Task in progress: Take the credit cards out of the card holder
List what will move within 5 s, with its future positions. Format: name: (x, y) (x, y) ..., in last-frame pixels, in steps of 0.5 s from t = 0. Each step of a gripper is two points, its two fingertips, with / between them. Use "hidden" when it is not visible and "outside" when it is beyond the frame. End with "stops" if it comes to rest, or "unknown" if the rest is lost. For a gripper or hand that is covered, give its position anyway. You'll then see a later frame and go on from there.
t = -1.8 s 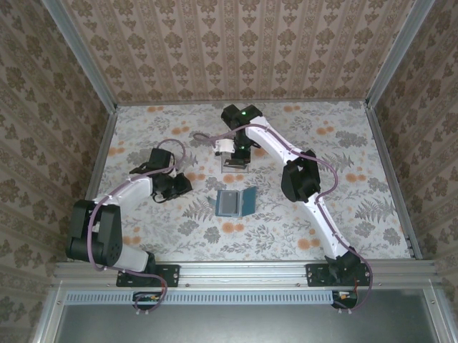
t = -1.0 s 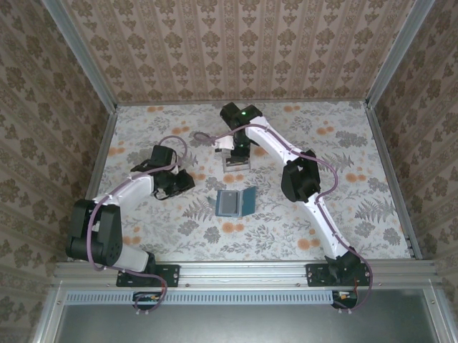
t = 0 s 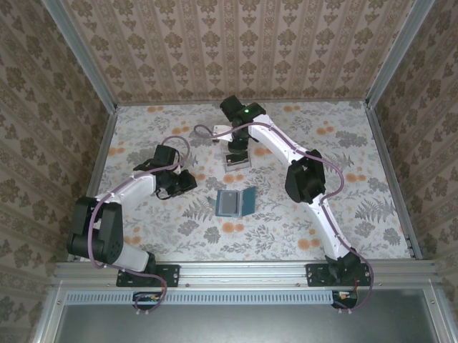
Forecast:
robot's left gripper: (191, 188)/(195, 186) (192, 187)/(195, 185) (192, 187)/(195, 185) (192, 187)/(196, 186) (192, 187)/(196, 186) (192, 187)/(196, 186) (193, 188)/(196, 186) (195, 186)/(199, 185) (214, 186)/(217, 185) (216, 197)/(217, 197) (211, 206)/(213, 206)
robot's right gripper: (235, 150)/(236, 143) (236, 155)/(237, 148) (235, 155)/(236, 148) (233, 152)/(234, 146) (233, 153)/(234, 148) (233, 156)/(234, 149) (233, 157)/(234, 150) (232, 152)/(236, 146) (237, 168)/(243, 167) (233, 186)/(240, 186) (222, 198)/(229, 199)

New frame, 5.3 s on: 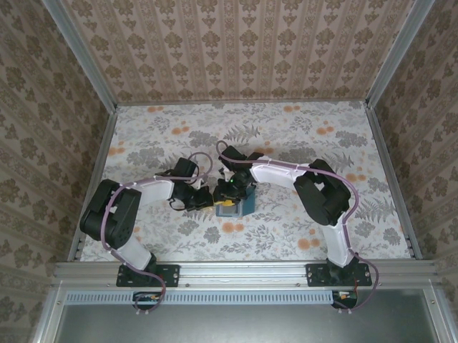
robot's left gripper: (212, 206)/(213, 206) (212, 206)/(213, 206) (210, 207)/(211, 207) (207, 209)/(208, 208) (216, 201)/(218, 201) (220, 202)/(221, 202) stops
robot's right gripper: (217, 203)/(223, 204) (221, 204)/(230, 205) (231, 203)/(244, 201) (241, 204)/(253, 201) (251, 207)/(263, 205) (250, 207)/(260, 205) (240, 199)/(248, 199) (229, 198)/(235, 200) (228, 200)/(234, 201) (231, 201)/(237, 202) (234, 201)/(240, 202)

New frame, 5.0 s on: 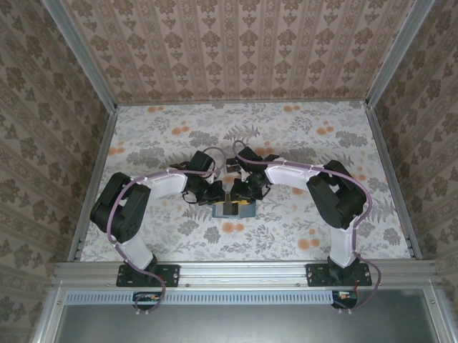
black credit card: (230, 204) (230, 204) (230, 204) (230, 204) (234, 203) (241, 203) (240, 205) (240, 207) (245, 196) (249, 179) (247, 163)
robot's left gripper: (223, 201)/(224, 201) (222, 202)/(223, 202) (222, 202)/(223, 202) (222, 202)/(223, 202) (222, 202)/(223, 202) (222, 202)/(223, 202) (221, 204)/(222, 204) (221, 204)/(222, 204) (217, 202)/(218, 202) (207, 193)/(209, 192) (198, 194)/(201, 193)
robot's right gripper: (234, 201)/(239, 202) (234, 202)/(240, 204) (233, 201)/(237, 202) (233, 201)/(235, 202) (240, 198)/(242, 199) (244, 199)/(245, 200) (241, 200)/(244, 201) (243, 205)/(244, 205) (248, 196)/(249, 196) (253, 167)/(253, 166) (245, 158)/(245, 158)

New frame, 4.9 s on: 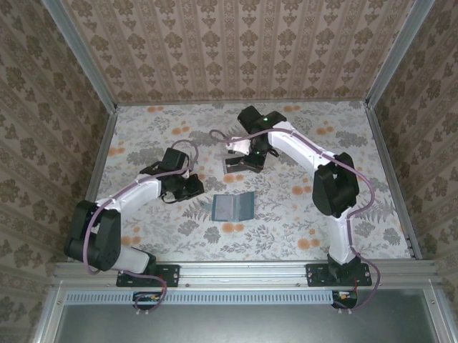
black credit card: (250, 166) (237, 156) (234, 161) stops
robot's left gripper: (200, 192)/(203, 191) (197, 197)/(199, 196) (195, 196)/(198, 195) (195, 197)/(198, 196) (196, 198)/(198, 196) (206, 189)/(209, 188) (213, 195)/(216, 194) (213, 205)/(215, 205) (214, 206)/(216, 205) (214, 207)/(215, 206) (213, 210)/(214, 210)
robot's right gripper: (251, 164)/(251, 164) (238, 152)/(238, 152) (235, 158)/(235, 158) (237, 159)/(237, 158) (238, 158)/(238, 154) (238, 153)/(238, 149) (239, 160)/(240, 156) (238, 171)/(241, 170) (234, 192)/(236, 192) (230, 198)/(233, 199) (219, 207)/(224, 208)

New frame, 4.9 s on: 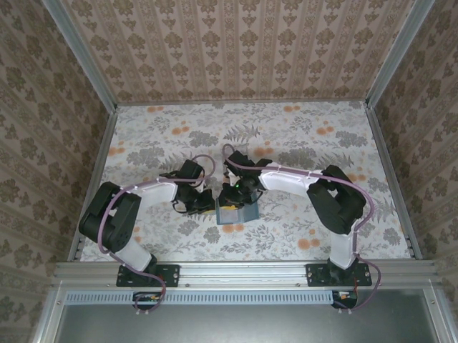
robot's left gripper: (213, 210)/(214, 210) (213, 210)/(214, 210) (213, 210)/(214, 210) (212, 210)/(214, 210) (211, 210)/(213, 209) (219, 205)/(220, 205) stops
robot's right gripper: (221, 207)/(226, 208) (219, 210)/(226, 211) (231, 209)/(241, 207) (241, 206)/(251, 204) (251, 211)/(262, 209) (249, 207)/(257, 206) (232, 203)/(237, 203) (228, 204)/(232, 204) (230, 206)/(235, 207) (231, 206)/(237, 207) (234, 206)/(241, 207)

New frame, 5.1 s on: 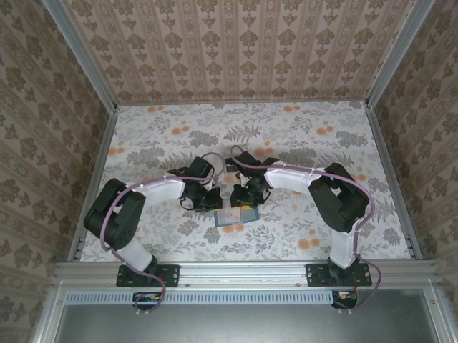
pale pink patterned card: (232, 211) (233, 211) (232, 211) (231, 209) (239, 209) (242, 202) (247, 176) (251, 153) (248, 155) (245, 156) (243, 157)
robot's left gripper: (220, 208)/(221, 208) (223, 208)/(224, 207) (224, 211)/(224, 211) (224, 211)/(224, 211) (223, 211)/(224, 210) (221, 207)/(223, 207) (213, 195)/(215, 195) (199, 202)/(201, 201) (194, 203)/(196, 202) stops
robot's right gripper: (235, 207)/(242, 207) (237, 208)/(244, 209) (234, 208)/(240, 210) (235, 206)/(236, 206) (243, 204)/(244, 204) (244, 196)/(245, 196) (252, 165)/(252, 165) (243, 147)/(243, 147) (237, 148)/(237, 147) (241, 154)/(241, 154) (239, 152)/(239, 149)

